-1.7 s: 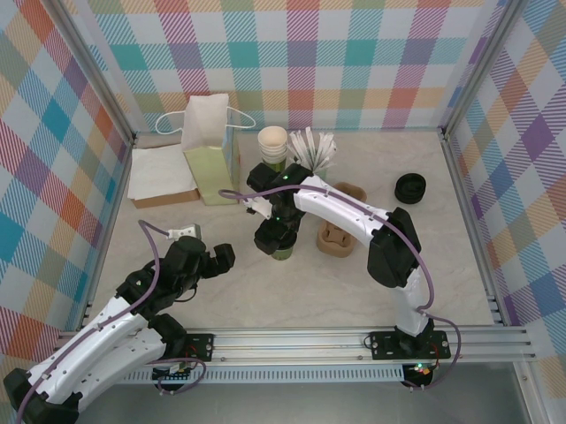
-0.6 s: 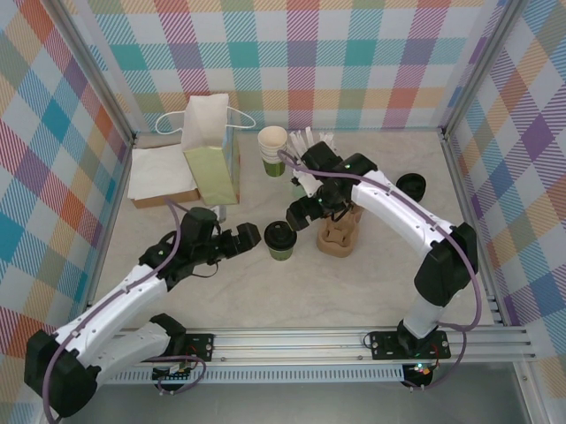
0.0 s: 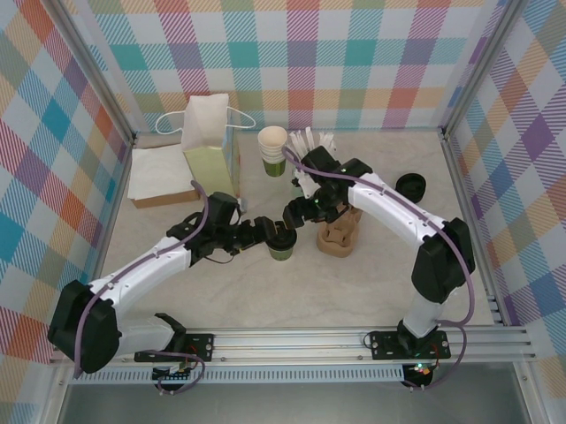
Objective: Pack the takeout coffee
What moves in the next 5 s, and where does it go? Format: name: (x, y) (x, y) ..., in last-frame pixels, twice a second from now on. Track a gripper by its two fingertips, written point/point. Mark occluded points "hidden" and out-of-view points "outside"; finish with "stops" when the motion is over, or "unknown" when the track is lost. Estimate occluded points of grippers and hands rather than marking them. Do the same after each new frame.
robot's left gripper: (253, 241)/(273, 232) (256, 243)/(274, 235) (258, 241)/(272, 235) (259, 240)/(269, 235) (259, 240)/(269, 236) (259, 240)/(268, 237) (259, 240)/(268, 237) (257, 240)/(269, 236) (250, 240)/(268, 234) (235, 237)/(258, 229) (235, 241)/(259, 232)
robot's right gripper: (289, 224)/(311, 220) (289, 228)/(308, 225) (289, 231)/(306, 229) (289, 232)/(306, 229) (289, 233)/(306, 230) (289, 233)/(306, 231) (287, 235)/(303, 232) (287, 234)/(303, 231) (286, 229)/(305, 225) (280, 223)/(304, 216) (284, 232)/(304, 225)

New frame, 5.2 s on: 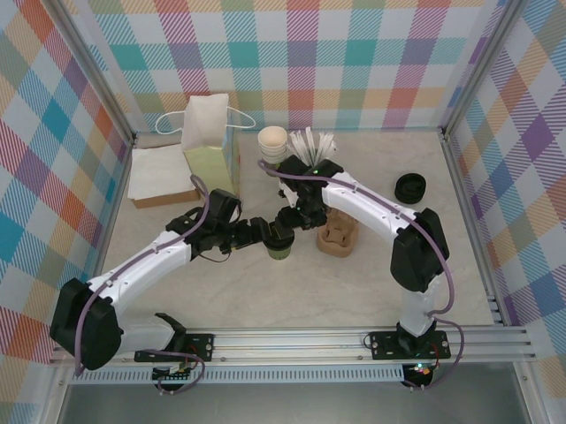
robot's left gripper: (243, 241)/(265, 233) (247, 243)/(269, 235) (247, 243)/(269, 235) (247, 243)/(269, 235) (237, 238)/(264, 228) (213, 239)/(243, 228) (212, 240)/(242, 229) stops
robot's right gripper: (285, 235)/(305, 228) (285, 237)/(305, 230) (285, 238)/(304, 232) (285, 236)/(304, 230) (278, 229)/(307, 220) (269, 233)/(298, 221) (268, 237)/(297, 225) (266, 238)/(295, 226) (265, 242)/(293, 230) stops

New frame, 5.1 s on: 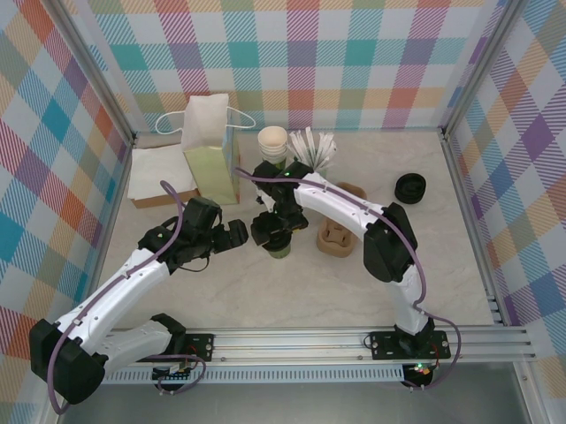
green paper cup: (278, 243) (282, 243) (287, 242) (288, 243) (293, 247) (311, 263) (351, 260) (381, 234) (385, 218) stops
black cup lid: (276, 236) (282, 235) (287, 234) (288, 235) (293, 239) (313, 255) (355, 253) (385, 226) (388, 209) stops
robot's left gripper: (210, 243)/(240, 233) (210, 243)/(240, 233) (210, 240)/(241, 230) (210, 239)/(241, 229) (210, 239)/(241, 229) (210, 239)/(241, 229) (210, 239)/(241, 229) (212, 235)/(243, 225) (212, 233)/(243, 223) (213, 231)/(244, 221) (199, 213)/(231, 201)
robot's right gripper: (263, 242)/(290, 232) (270, 240)/(295, 232) (274, 239)/(299, 232) (275, 239)/(300, 233) (280, 241)/(304, 235) (299, 258)/(324, 253) (343, 252)/(369, 254) (376, 222)/(401, 230) (375, 204)/(399, 212) (374, 203)/(402, 212) (382, 190)/(412, 200)

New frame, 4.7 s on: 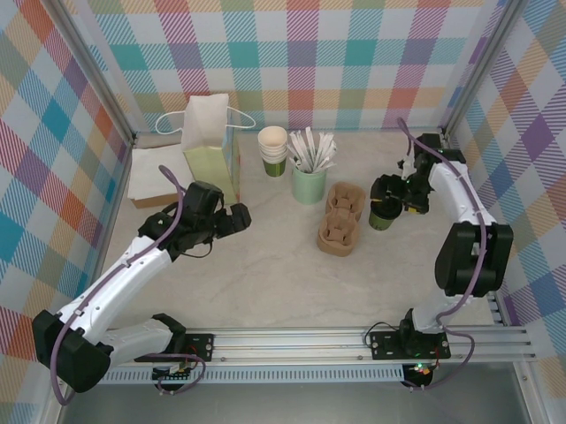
paper bag with handles: (212, 152) (212, 152) (212, 152) (212, 152) (212, 152) (215, 160) (218, 170) (221, 180) (245, 208) (251, 224) (252, 224)
robot's left gripper: (211, 227)/(242, 216) (187, 199)/(219, 185) (164, 143)/(197, 131) (166, 124)/(198, 116) (175, 132)/(201, 126) (187, 131)/(192, 130) (186, 137)/(186, 137) (193, 166)/(193, 166) (215, 196)/(215, 196) (222, 211)/(222, 211) (221, 211)/(221, 211)
robot's right gripper: (376, 199)/(404, 208) (388, 187)/(418, 197) (383, 193)/(411, 204) (380, 195)/(406, 206) (379, 195)/(405, 207) (379, 196)/(405, 207) (378, 198)/(404, 209) (373, 206)/(398, 211) (347, 212)/(371, 200) (341, 220)/(358, 201) (335, 220)/(347, 202)

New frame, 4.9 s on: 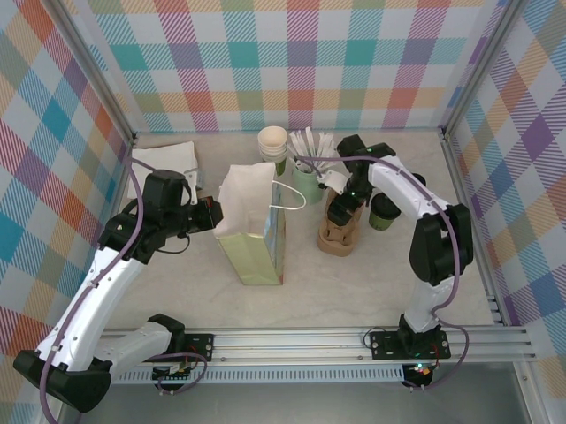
paper bag with handles: (252, 224) (252, 224) (251, 224) (252, 224) (252, 224) (252, 224) (256, 224) (263, 228) (266, 229) stops
brown pulp cup carrier: (341, 217) (341, 217) (341, 217) (341, 215) (341, 213) (341, 208) (331, 188) (282, 184) (268, 189) (267, 196) (272, 202)
robot's left gripper: (221, 211)/(221, 211) (221, 211)/(221, 211) (221, 211)/(221, 211) (221, 211)/(221, 211) (221, 211)/(221, 211) (222, 211)/(222, 211) (227, 211)/(227, 211) (236, 215)/(236, 215) (240, 214)/(240, 214) (239, 213)/(241, 213) (228, 213)/(240, 213)
robot's right gripper: (336, 220)/(349, 202) (336, 221)/(345, 206) (338, 218)/(344, 210) (339, 217)/(344, 210) (339, 209)/(343, 203) (342, 203)/(347, 196) (327, 185)/(331, 179) (285, 176)/(287, 172) (266, 187)/(268, 185) (268, 195)/(270, 194) (274, 199)/(278, 197)

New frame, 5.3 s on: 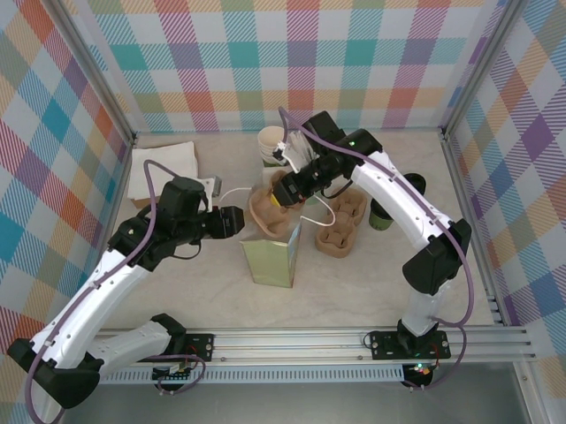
brown pulp cup carrier: (273, 203) (272, 202) (274, 202) (275, 201) (280, 203) (284, 208) (283, 214) (282, 218) (281, 221) stops
robot's left gripper: (225, 217)/(242, 217) (227, 224)/(244, 222) (233, 229)/(250, 224) (239, 229)/(254, 223) (240, 229)/(251, 225) (241, 228)/(251, 226) (246, 222)/(250, 221) (246, 221)/(246, 221) (245, 220)/(245, 220) (238, 220)/(238, 220) (238, 220)/(238, 220)
robot's right gripper: (274, 202)/(278, 200) (274, 201)/(278, 199) (277, 203)/(280, 201) (279, 200)/(282, 198) (285, 198)/(289, 196) (291, 202)/(295, 199) (288, 210)/(292, 206) (283, 218)/(286, 213) stops

